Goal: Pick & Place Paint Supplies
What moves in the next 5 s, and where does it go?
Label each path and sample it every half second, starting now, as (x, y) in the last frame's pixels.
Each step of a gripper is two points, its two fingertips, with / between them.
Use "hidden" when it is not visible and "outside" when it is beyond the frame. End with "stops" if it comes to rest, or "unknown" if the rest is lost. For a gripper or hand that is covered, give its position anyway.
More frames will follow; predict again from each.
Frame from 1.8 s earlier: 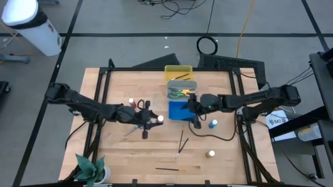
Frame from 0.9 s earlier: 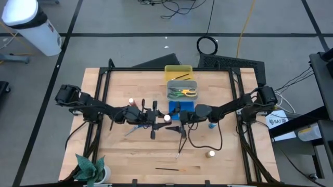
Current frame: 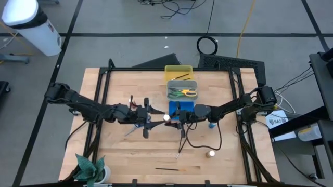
dark red paint bottle with white cap: (167, 119) (167, 119) (167, 119) (168, 119) (168, 119) (168, 120) (168, 119) (168, 119) (169, 116) (172, 112) (187, 108)
robot's left gripper: (165, 113)/(165, 122) (170, 113)/(170, 121) (170, 117)/(170, 118) (170, 116)/(170, 124) (169, 114)/(170, 122) (170, 114)/(170, 123) (170, 113)/(170, 122) (170, 115)/(170, 120) (169, 112)/(170, 117) (173, 108)/(173, 113) (191, 104)/(192, 109)
robot's right gripper: (164, 124)/(163, 120) (164, 124)/(164, 120) (164, 123)/(164, 119) (164, 123)/(164, 118) (164, 124)/(163, 120) (164, 125)/(164, 121) (164, 125)/(164, 120) (164, 124)/(164, 119) (170, 121)/(170, 113) (186, 111)/(186, 105) (187, 111)/(188, 104)

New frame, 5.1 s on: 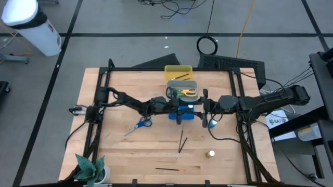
robot's left gripper: (192, 104)/(193, 108) (191, 103)/(192, 107) (191, 104)/(191, 108) (190, 104)/(191, 108) (189, 101)/(191, 108) (184, 98)/(186, 106) (166, 123)/(168, 131) (164, 149)/(163, 157) (164, 146)/(164, 155) stops
robot's right gripper: (187, 111)/(188, 104) (187, 111)/(188, 104) (187, 111)/(188, 104) (187, 110)/(188, 104) (187, 111)/(188, 104) (187, 111)/(188, 104) (187, 111)/(188, 104) (187, 129)/(185, 122) (178, 167)/(177, 164) (181, 170)/(181, 170) (182, 171)/(182, 171)

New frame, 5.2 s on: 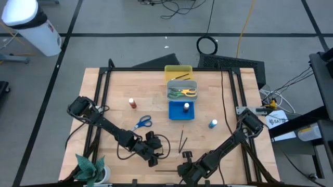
black paintbrush with orange tip: (170, 171) (168, 171) (168, 171) (166, 169) (163, 159) (163, 133) (171, 85) (175, 75) (176, 77) (180, 79) (180, 79)
robot's left gripper: (163, 146)/(164, 155) (159, 161)/(158, 170) (162, 166)/(161, 176) (158, 168)/(158, 169) (160, 163)/(160, 163) (164, 129)/(164, 130) (172, 88)/(172, 88) (172, 77)/(172, 78) (170, 73)/(171, 75) (169, 85)/(171, 91) (172, 111)/(172, 117)
robot's right gripper: (183, 171)/(183, 171) (184, 169)/(184, 169) (184, 169)/(184, 169) (184, 169)/(184, 169) (184, 168)/(184, 168) (193, 152)/(193, 152) (197, 140)/(197, 140) (193, 124)/(193, 124) (189, 118)/(189, 118) (182, 132)/(182, 132) (183, 134)/(183, 134)

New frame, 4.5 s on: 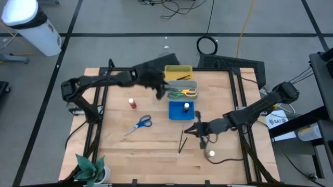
dark red paint bottle with white cap: (186, 108) (186, 108) (186, 108) (186, 110) (187, 116) (183, 117) (179, 115) stops
thin dark paintbrush: (181, 139) (178, 138) (174, 138) (168, 138) (162, 139) (163, 139) (162, 139) (163, 139) (163, 136) (162, 134) (162, 134)
robot's left gripper: (168, 83)/(170, 88) (172, 110)/(172, 116) (170, 119)/(170, 125) (170, 120)/(170, 126) (168, 121)/(169, 127) (168, 122)/(168, 128) (168, 122)/(168, 128) (166, 123)/(167, 129) (162, 128)/(162, 134) (161, 118)/(162, 123) (156, 127)/(157, 132)
robot's right gripper: (183, 131)/(183, 131) (183, 134)/(183, 134) (178, 129)/(178, 129) (169, 130)/(169, 130) (170, 141)/(170, 141) (177, 136)/(177, 136) (185, 127)/(185, 127) (187, 120)/(187, 120) (183, 124)/(183, 124) stops

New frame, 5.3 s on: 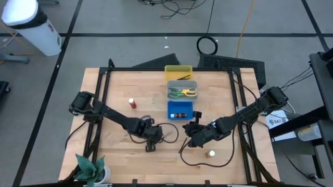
thin dark paintbrush: (162, 135) (161, 137) (161, 137) (163, 142) stops
robot's left gripper: (157, 135)/(157, 140) (159, 143)/(159, 144) (164, 152)/(164, 152) (158, 154)/(158, 154) (166, 150)/(166, 151) (168, 147)/(168, 147) (160, 142)/(160, 142) (165, 143)/(165, 143) stops
robot's right gripper: (182, 126)/(182, 126) (183, 126)/(183, 126) (182, 126)/(182, 126) (182, 126)/(182, 126) (182, 127)/(182, 127) (182, 132)/(182, 132) (176, 144)/(176, 144) (175, 148)/(175, 148) (175, 149)/(175, 149) (176, 148)/(176, 148) (173, 147)/(173, 147)

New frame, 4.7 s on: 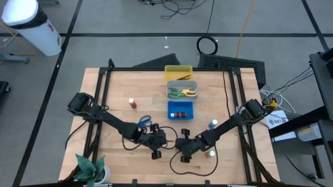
thin dark paintbrush: (162, 141) (162, 142) (163, 142) (163, 143) (163, 144) (162, 144) (161, 145) (161, 145) (160, 141) (159, 128) (158, 120)
robot's left gripper: (167, 143)/(167, 144) (167, 143)/(167, 144) (167, 143)/(167, 144) (167, 143)/(167, 144) (167, 143)/(167, 144) (164, 151)/(164, 153) (158, 145)/(159, 150) (156, 144)/(158, 150) (154, 147)/(154, 147) (156, 143)/(156, 143) (160, 102)/(160, 102)
robot's right gripper: (175, 147)/(175, 147) (173, 144)/(173, 144) (175, 142)/(175, 142) (176, 142)/(176, 142) (175, 140)/(175, 140) (176, 139)/(176, 139) (176, 139)/(176, 139) (176, 140)/(176, 140) (175, 140)/(175, 140) (176, 140)/(176, 140) (186, 129)/(186, 129)

